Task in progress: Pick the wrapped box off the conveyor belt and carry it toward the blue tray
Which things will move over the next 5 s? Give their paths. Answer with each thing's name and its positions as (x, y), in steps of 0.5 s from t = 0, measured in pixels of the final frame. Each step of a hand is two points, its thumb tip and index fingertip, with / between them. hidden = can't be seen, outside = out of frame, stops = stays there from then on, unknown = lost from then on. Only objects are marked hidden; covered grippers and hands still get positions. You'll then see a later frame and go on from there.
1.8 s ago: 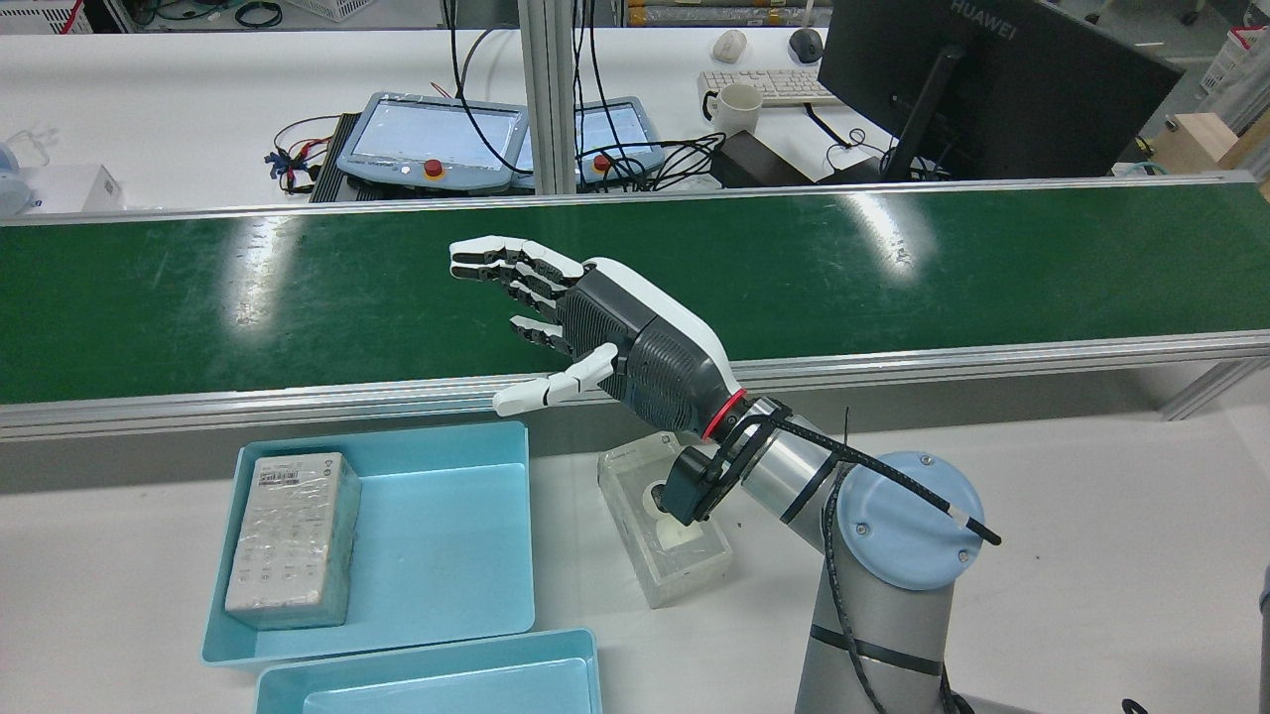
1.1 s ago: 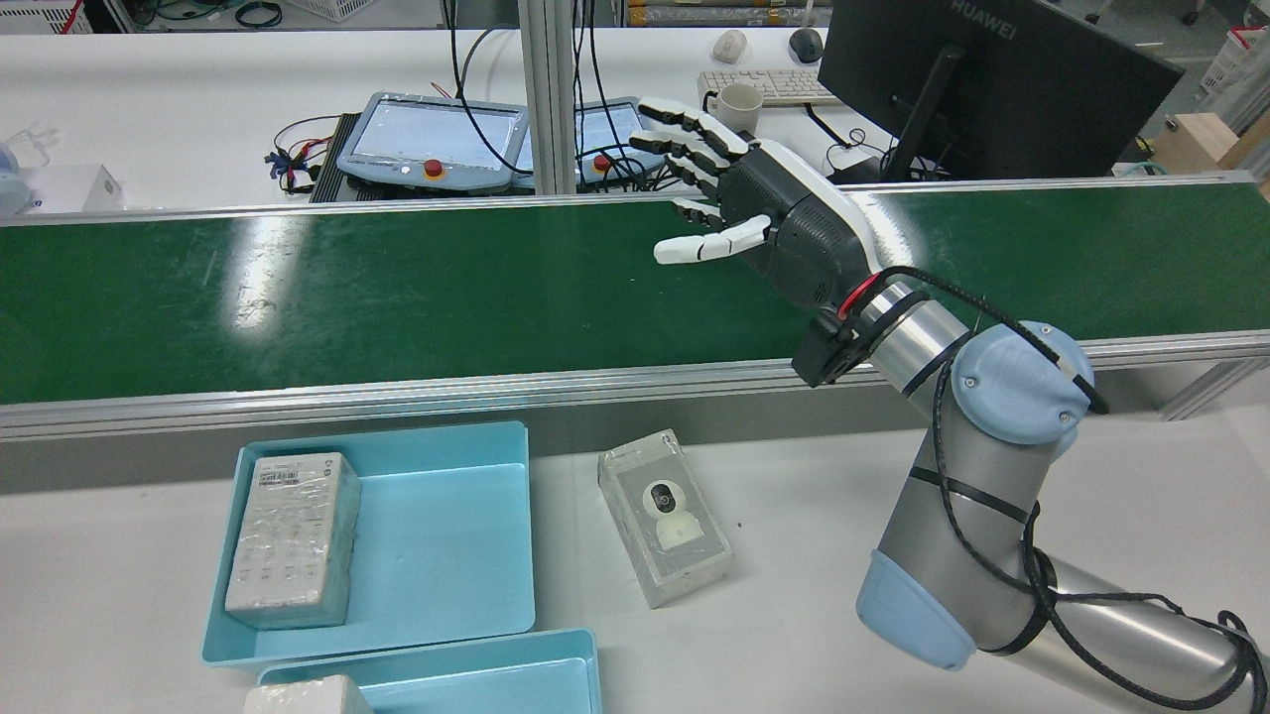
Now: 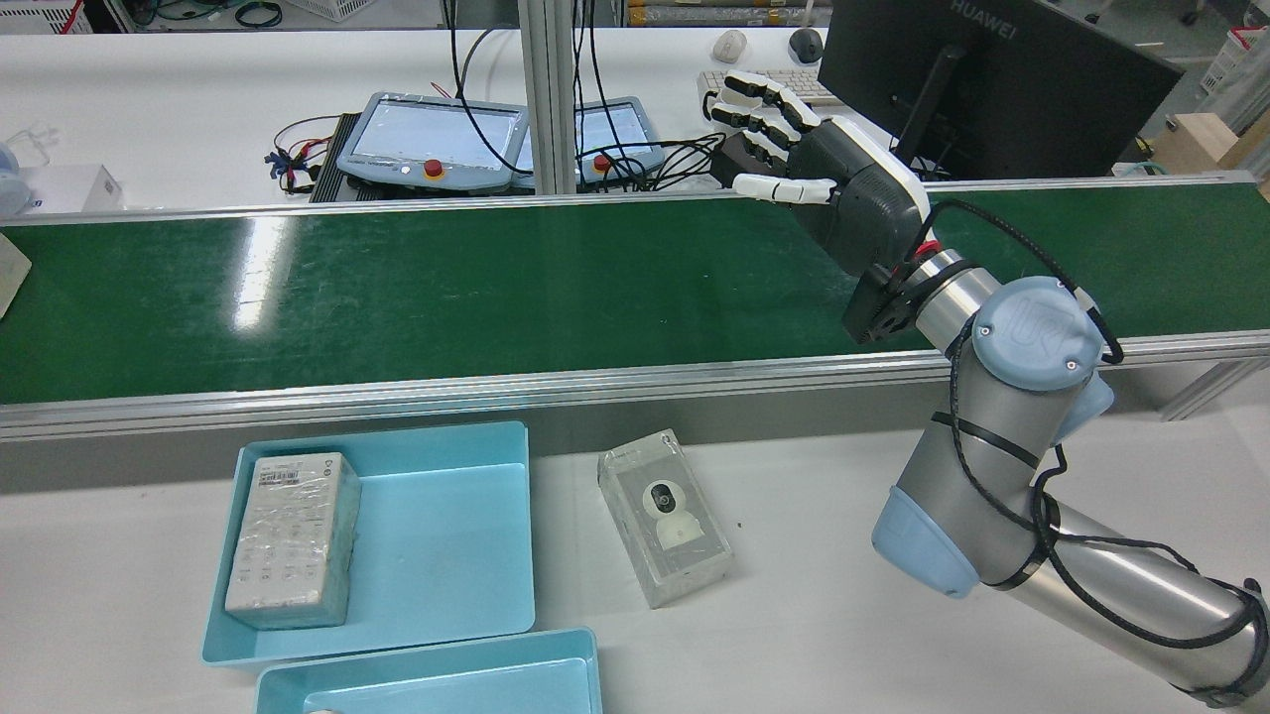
plastic-wrapped white box with camera picture: (2, 260) (8, 246) (25, 236) (52, 231) (82, 226) (102, 226) (147, 224) (188, 222) (228, 220) (268, 218) (308, 217)
black and white five-fingered robot hand: (736, 184)/(726, 77) (729, 191)/(718, 86) (723, 195)/(712, 91) (720, 197)/(710, 94) (718, 198)/(708, 95) (720, 200)/(707, 99) (717, 202)/(703, 108) (712, 208)/(698, 117) (708, 215)/(692, 125) (703, 221)/(687, 134) (700, 225)/(687, 135)

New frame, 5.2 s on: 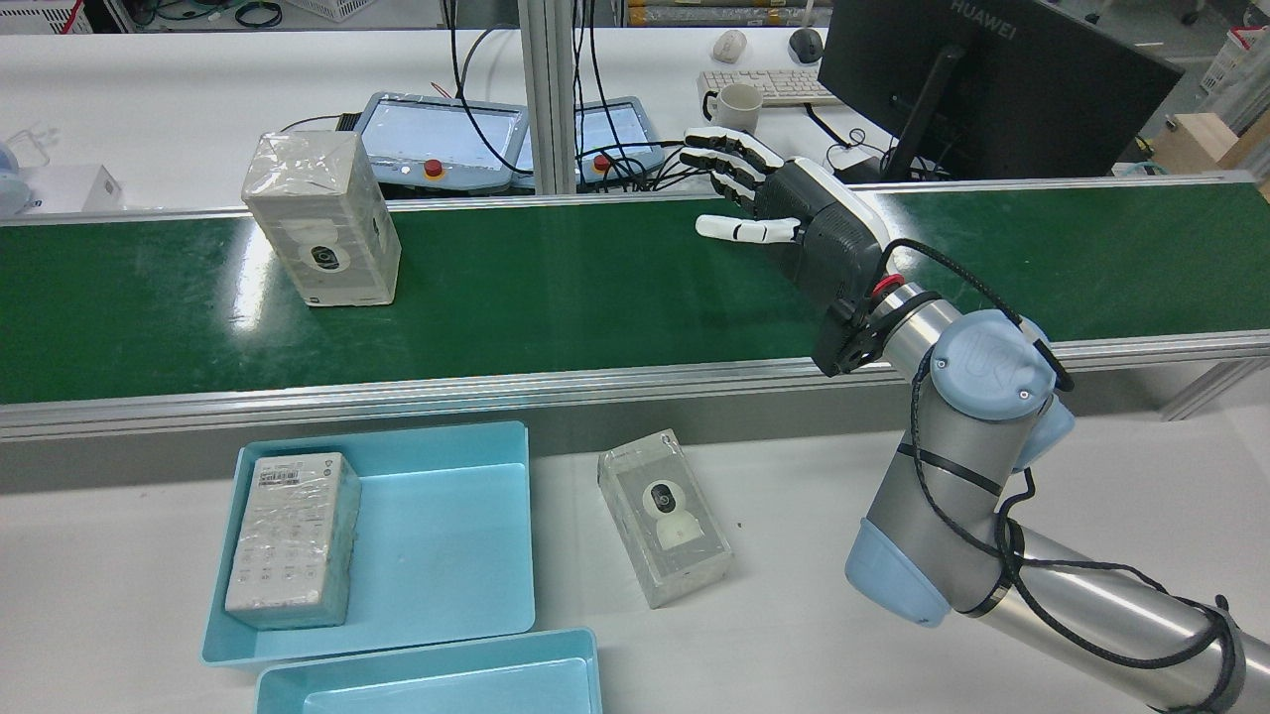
plastic-wrapped white box with camera picture: (321, 216) (359, 214) (402, 214) (441, 212) (478, 210) (516, 208) (554, 208) (593, 206) (631, 204) (664, 204) (697, 204)
black and white five-fingered robot hand: (698, 226)/(687, 135) (698, 226)/(687, 125) (673, 209)/(673, 96) (659, 202)/(655, 95) (659, 202)/(655, 96) (659, 202)/(653, 101) (657, 202)/(652, 101) (655, 207)/(650, 108) (656, 211)/(650, 115) (672, 187)/(667, 96) (688, 163)/(684, 77)

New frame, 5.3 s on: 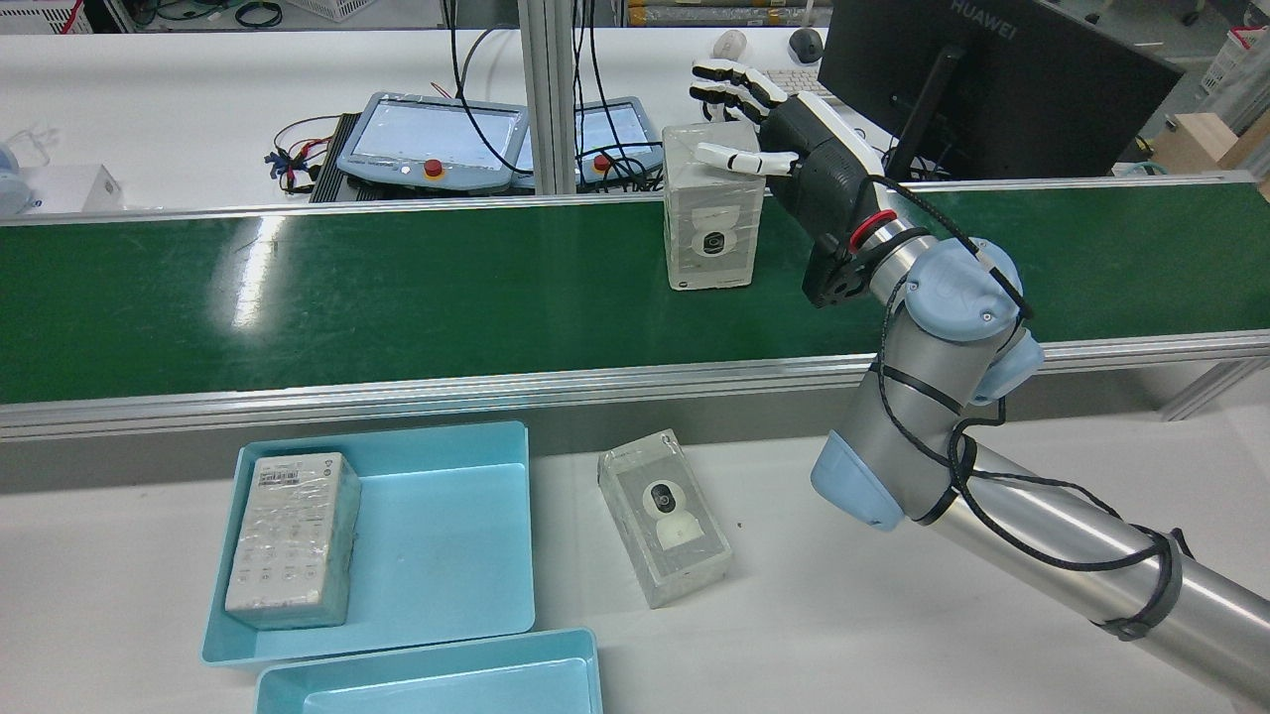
plastic-wrapped white box with camera picture: (714, 204) (733, 203) (795, 198) (833, 195) (866, 196) (899, 198) (931, 198) (956, 199) (967, 202) stops
black and white five-fingered robot hand: (696, 151)/(693, 67) (720, 151)/(723, 57) (872, 161)/(885, 4) (1015, 152)/(1026, 2) (997, 100)/(1027, 1) (979, 49)/(1028, 0) (945, 92)/(988, 35) (922, 137)/(957, 71) (926, 175)/(952, 108) (925, 186)/(950, 119) (922, 182)/(953, 119)

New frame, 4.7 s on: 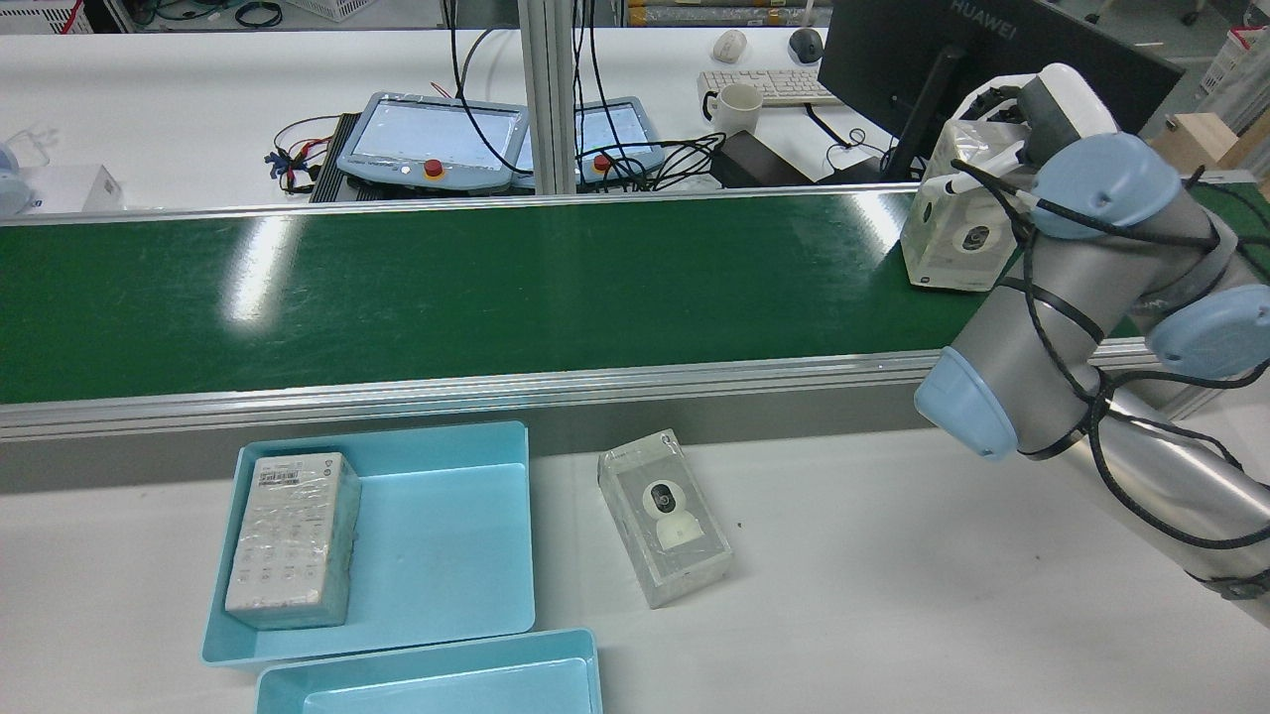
plastic-wrapped white box with camera picture: (968, 204) (962, 208) (960, 209) (959, 211) (961, 219) (966, 231) (989, 228) (1012, 226) (1032, 224) stops
black and white five-fingered robot hand: (925, 186)/(950, 119) (921, 181)/(954, 119) (920, 179)/(957, 119) (918, 178)/(959, 119) (919, 163)/(966, 110) (931, 111)/(990, 47) (933, 109)/(1000, 28) (938, 107)/(1010, 19) (943, 105)/(1019, 11) (943, 101)/(1009, 19) (943, 97)/(1000, 26)

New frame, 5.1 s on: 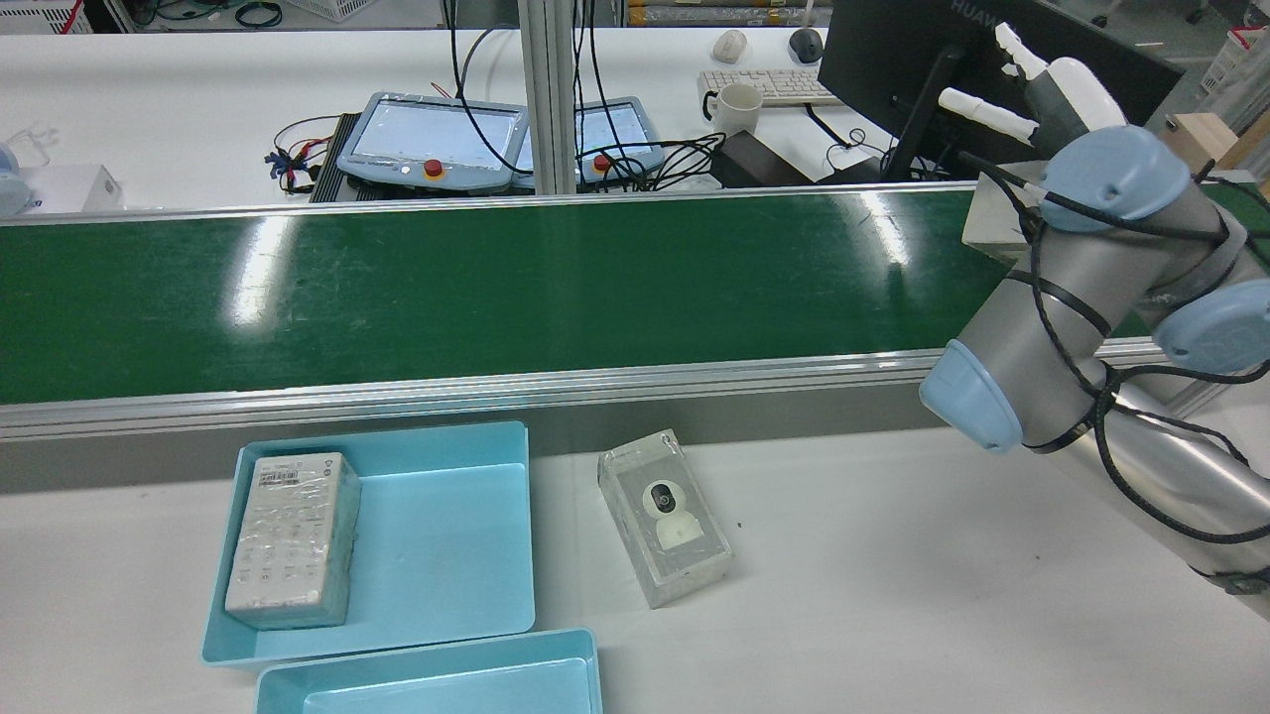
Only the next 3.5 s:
black and white five-fingered robot hand: (943, 97)/(1000, 26) (936, 102)/(987, 37) (933, 114)/(982, 43) (926, 150)/(978, 48) (921, 165)/(977, 49) stops

